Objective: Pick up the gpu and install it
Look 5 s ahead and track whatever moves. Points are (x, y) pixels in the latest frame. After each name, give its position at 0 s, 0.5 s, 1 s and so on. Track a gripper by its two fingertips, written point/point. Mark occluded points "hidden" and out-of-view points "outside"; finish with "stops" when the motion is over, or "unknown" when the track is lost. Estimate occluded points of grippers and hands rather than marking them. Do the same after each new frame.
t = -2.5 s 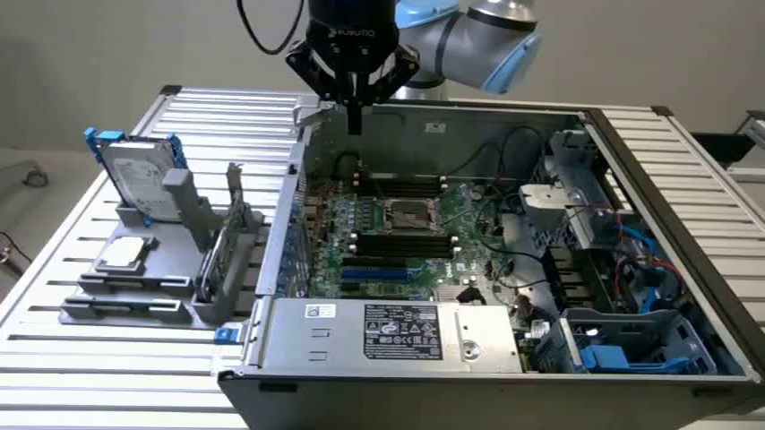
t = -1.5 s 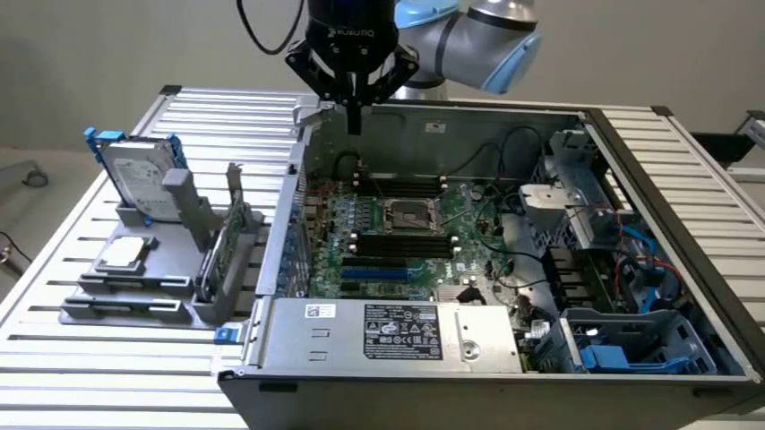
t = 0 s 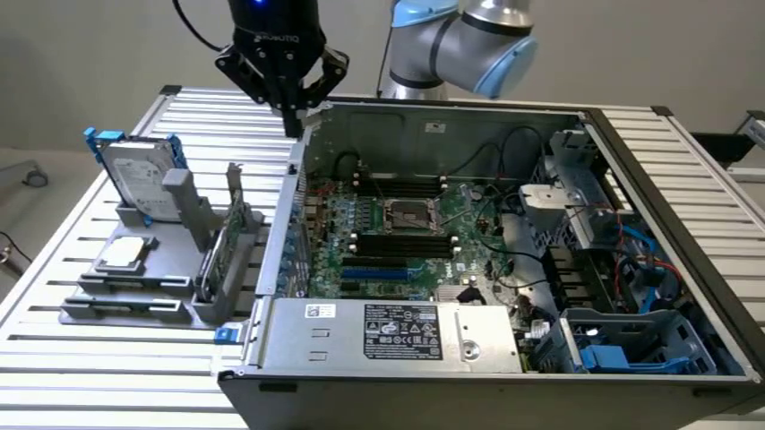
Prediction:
gripper: (292, 133)/(291, 133) (272, 136)/(271, 136) (252, 139)/(252, 139) (233, 142)/(232, 142) (213, 144)/(213, 144) (205, 147)/(205, 147) (205, 147)/(204, 147) (205, 147)/(204, 147) (205, 147)/(204, 147) (213, 148)/(196, 147) (216, 151)/(192, 149)

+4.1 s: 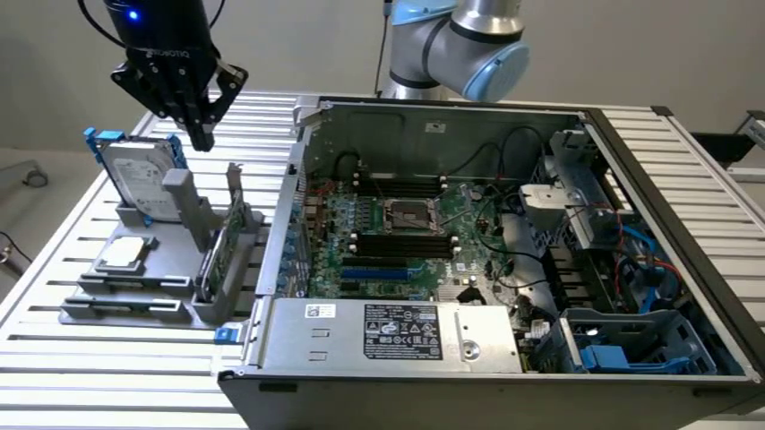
gripper: (206, 147)/(203, 147) (213, 148)/(196, 147) (215, 153)/(192, 152) (211, 170)/(187, 168) (211, 182)/(187, 180) (212, 190)/(188, 189) (213, 196)/(190, 195) (216, 202)/(192, 201) (217, 207)/(195, 207) (220, 214)/(197, 213) (222, 219)/(200, 218)

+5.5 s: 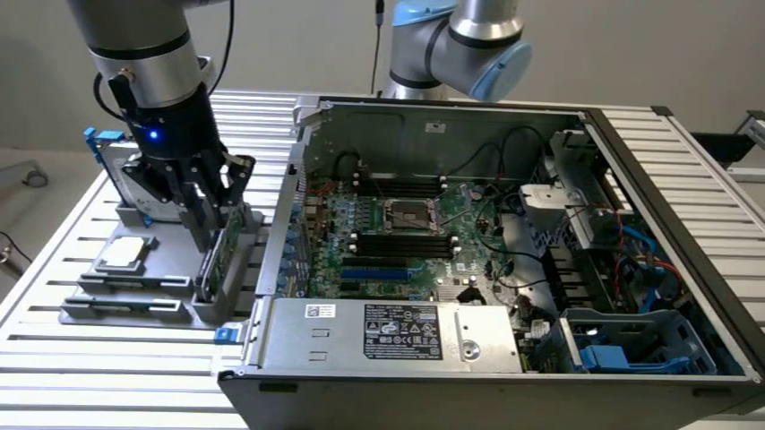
gripper: (223, 224)/(202, 223) (225, 228)/(204, 228) (227, 233)/(206, 233) (229, 238)/(208, 237) stops

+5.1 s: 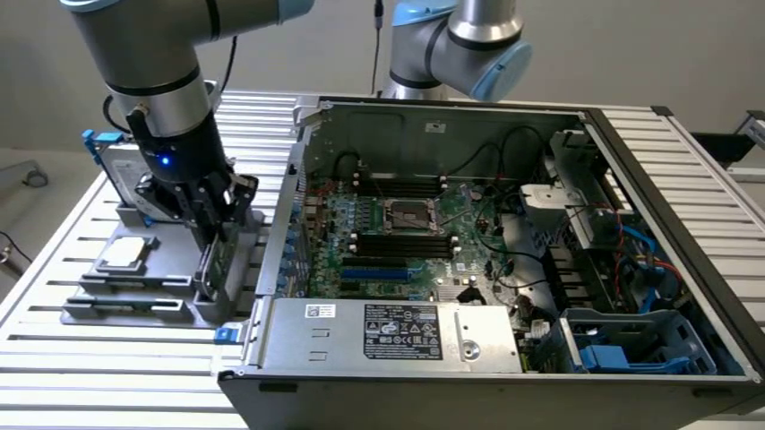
graphics card: (220, 244) (217, 236) (214, 227) (211, 216) (209, 205) (206, 194) (207, 183) (220, 172) (235, 159) (253, 148) (272, 138)
gripper: (224, 237)/(211, 237) (221, 228)/(208, 228) (217, 216)/(203, 216) (212, 203)/(198, 203) (206, 190)/(192, 190) (205, 177)/(190, 177) (212, 163)/(196, 163) (225, 149)/(209, 148) (242, 133)/(224, 132) (260, 116)/(242, 115) (281, 105)/(262, 104)

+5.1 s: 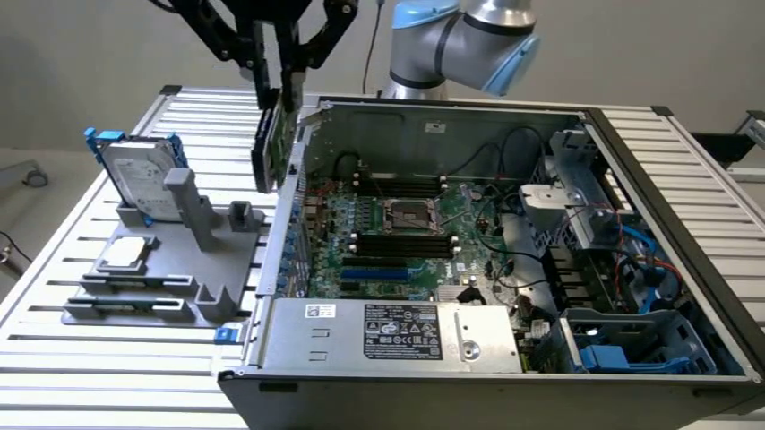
graphics card: (276, 136) (300, 139) (325, 147) (353, 157) (373, 164) (382, 167) (391, 171) (401, 174) (410, 178) (410, 181) (410, 186)
gripper: (286, 106)/(267, 104) (311, 107)/(293, 106) (337, 116)/(319, 115) (362, 125)/(344, 124) (386, 133)/(368, 132) (408, 140)/(392, 139) (416, 145)/(400, 144) (416, 150)/(401, 149) (416, 155)/(401, 154) (416, 160)/(401, 159) (416, 165)/(401, 164)

